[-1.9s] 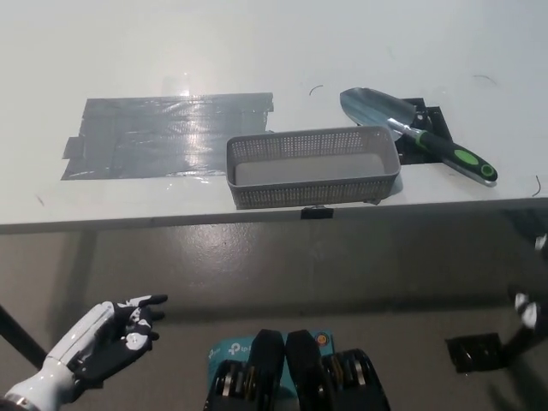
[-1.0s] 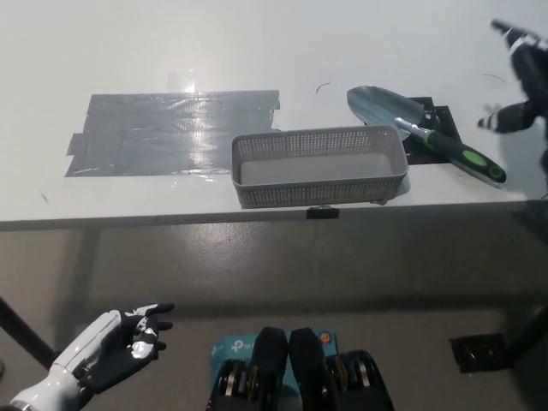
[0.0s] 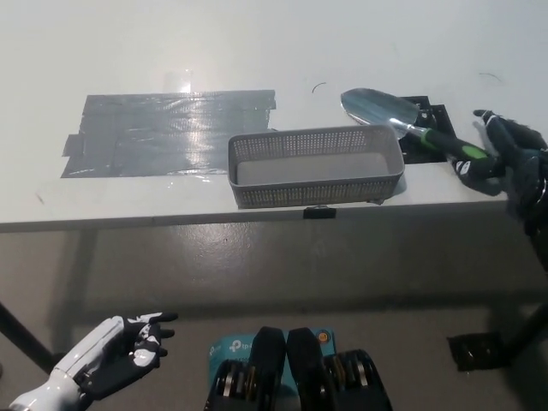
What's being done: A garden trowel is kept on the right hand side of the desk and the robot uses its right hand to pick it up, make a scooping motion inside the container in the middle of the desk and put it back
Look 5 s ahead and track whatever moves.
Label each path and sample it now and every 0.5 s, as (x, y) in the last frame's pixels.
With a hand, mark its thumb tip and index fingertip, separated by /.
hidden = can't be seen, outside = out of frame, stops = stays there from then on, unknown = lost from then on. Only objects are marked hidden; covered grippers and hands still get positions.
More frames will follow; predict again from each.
garden trowel with black and green handle: (420, 134) (413, 133) (408, 137) (404, 137) (405, 137) (411, 139) (424, 128) (415, 128) (423, 132) (438, 133) (457, 114)
left robot hand: (156, 328)/(177, 316) (168, 320)/(190, 310) (169, 312)/(191, 299) (171, 307)/(193, 295) (174, 304)/(195, 291) (176, 303)/(198, 290) (180, 298)/(202, 283) (184, 295)/(207, 281) (186, 303)/(209, 288) (185, 317)/(208, 303) (184, 326)/(207, 314)
right robot hand: (453, 161)/(474, 112) (439, 152)/(431, 116) (431, 152)/(423, 110) (456, 156)/(457, 120) (446, 154)/(434, 124) (453, 156)/(449, 129) (453, 154)/(446, 128) (446, 152)/(438, 127) (453, 155)/(448, 130) (464, 157)/(468, 132) (480, 144)/(490, 118)

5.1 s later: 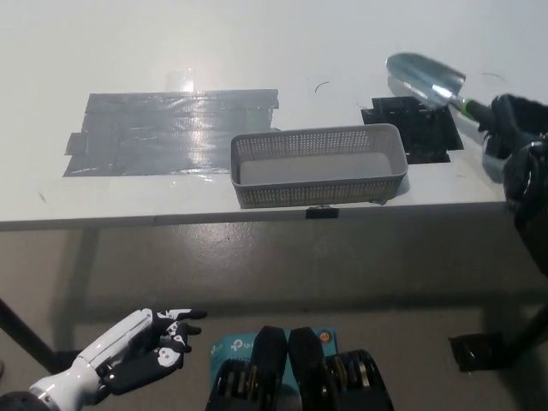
garden trowel with black and green handle: (462, 104) (518, 43) (495, 65) (488, 116) (474, 100) (461, 121) (457, 123) (404, 108) (409, 147) (370, 157) (322, 152)
left robot hand: (183, 326)/(207, 314) (181, 322)/(204, 308) (179, 322)/(202, 309) (180, 315)/(203, 303) (181, 306)/(205, 293) (185, 293)/(209, 283) (194, 287)/(218, 279) (205, 278)/(230, 272) (210, 273)/(235, 271) (215, 272)/(241, 274) (227, 280)/(252, 285)
right robot hand: (485, 137)/(495, 110) outside (526, 86)/(536, 59) (527, 135)/(533, 105) (519, 112)/(521, 81) (518, 124)/(502, 99) (510, 123)/(493, 99) (449, 101)/(430, 76) (455, 144)/(437, 121) (416, 156)/(398, 132) (360, 147)/(341, 125)

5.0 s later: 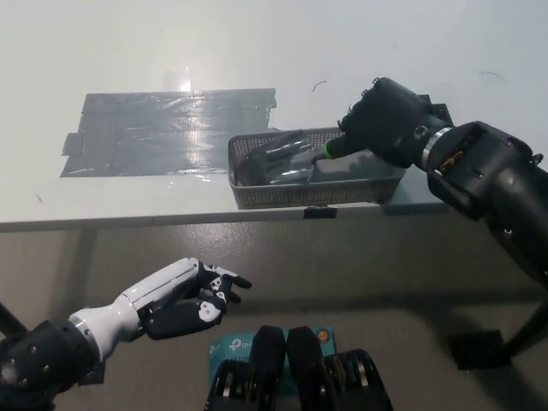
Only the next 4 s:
garden trowel with black and green handle: (322, 152) (355, 124) (416, 98) (451, 115) (437, 134) (435, 145) (441, 149) stops
left robot hand: (227, 280)/(252, 285) (223, 292)/(247, 299) (212, 300)/(237, 304) (205, 310)/(229, 312) (200, 315)/(224, 317) (195, 317)/(220, 320) (189, 317)/(214, 319) (189, 322)/(214, 325) (189, 316)/(213, 316)
right robot hand: (360, 147)/(341, 125) (405, 141)/(390, 104) (465, 128)/(457, 88) (493, 144)/(492, 107) (469, 158)/(461, 118) (477, 169)/(467, 112) (526, 169)/(509, 89) (525, 238)/(517, 160) (492, 346)/(488, 289)

